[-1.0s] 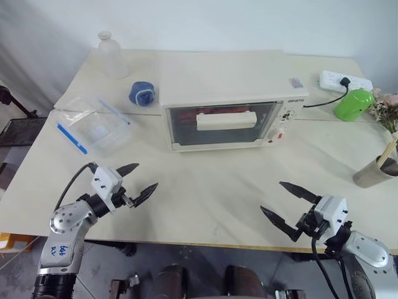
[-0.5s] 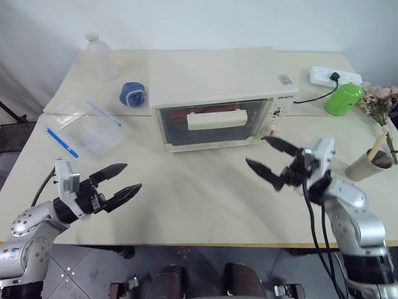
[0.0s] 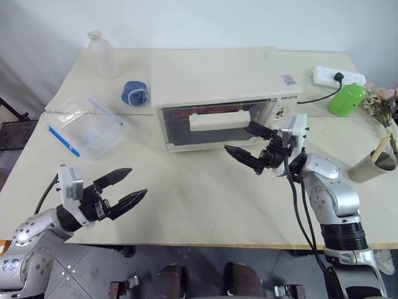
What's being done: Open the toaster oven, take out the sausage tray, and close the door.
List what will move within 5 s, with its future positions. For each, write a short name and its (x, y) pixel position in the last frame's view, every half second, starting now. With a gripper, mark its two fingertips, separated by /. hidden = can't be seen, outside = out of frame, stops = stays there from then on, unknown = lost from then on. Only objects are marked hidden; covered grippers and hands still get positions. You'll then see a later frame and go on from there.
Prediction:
glass oven door with white handle: (216, 125) (219, 143) (218, 153) (214, 160) (209, 167) (205, 173) (203, 172) (201, 171) (202, 171) (204, 170) (207, 169)
ridged metal tray: (211, 111) (210, 110) (208, 110) (205, 110) (201, 111) (198, 111) (197, 112) (195, 114) (197, 128) (200, 142) (203, 157)
short red sausage: hidden hidden hidden hidden hidden hidden hidden (185, 107) (188, 119) (190, 133) (192, 147)
red sausage: (190, 113) (189, 111) (188, 111) (185, 111) (182, 111) (178, 111) (177, 115) (176, 119) (179, 135) (184, 153) (188, 171)
red sausage: (225, 108) (225, 107) (224, 107) (221, 107) (218, 106) (215, 106) (214, 110) (214, 115) (218, 128) (222, 140) (226, 152)
left gripper: (132, 169)/(147, 190) (134, 137)/(139, 142) (173, 141)/(176, 143) (156, 150)/(165, 159) (138, 159)/(154, 174) (124, 166)/(146, 185) (137, 146)/(157, 165) (149, 125)/(168, 145) (156, 131)/(170, 148) (163, 148)/(169, 159) (170, 165)/(169, 170)
right gripper: (224, 146)/(244, 126) (230, 181)/(248, 149) (231, 192)/(248, 161) (223, 161)/(236, 140) (216, 130)/(224, 120) (210, 105)/(215, 103) (205, 116)/(209, 114) (200, 127)/(203, 125) (203, 144)/(204, 140) (208, 159)/(208, 155) (214, 174)/(213, 170)

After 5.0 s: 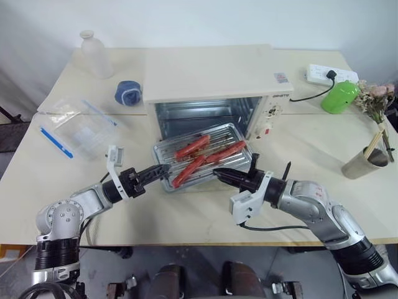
glass oven door with white handle: (207, 169) (207, 169) (207, 169) (209, 168) (207, 169) (209, 164) (210, 147) (211, 123) (212, 122) (215, 122) (227, 123)
ridged metal tray: (203, 157) (197, 156) (190, 155) (159, 165) (137, 188) (107, 180) (88, 176) (107, 188) (152, 200) (205, 189) (223, 186)
short red sausage: (192, 147) (192, 153) (192, 161) (167, 171) (147, 191) (120, 182) (103, 177) (120, 189) (158, 204) (201, 188) (220, 184)
red sausage: (188, 171) (184, 175) (178, 180) (160, 192) (144, 215) (121, 206) (106, 201) (119, 213) (146, 228) (183, 201) (201, 195)
red sausage: (226, 152) (222, 152) (218, 151) (190, 155) (170, 171) (137, 159) (115, 153) (136, 168) (183, 192) (227, 191) (243, 190)
left gripper: (170, 165)/(169, 170) (166, 167)/(164, 173) (160, 170)/(157, 176) (136, 186)/(135, 192) (119, 215)/(118, 222) (95, 212)/(96, 219) (80, 211)/(82, 217) (94, 218)/(95, 224) (125, 219)/(124, 225) (171, 192)/(169, 197) (193, 183)/(189, 186)
right gripper: (214, 174)/(213, 170) (215, 181)/(215, 165) (216, 189)/(218, 159) (246, 181)/(252, 158) (272, 177)/(272, 175) (261, 170)/(261, 167) (252, 151)/(253, 149) (251, 139)/(253, 132) (266, 190)/(272, 165) (283, 208)/(297, 179) (292, 236)/(307, 204)

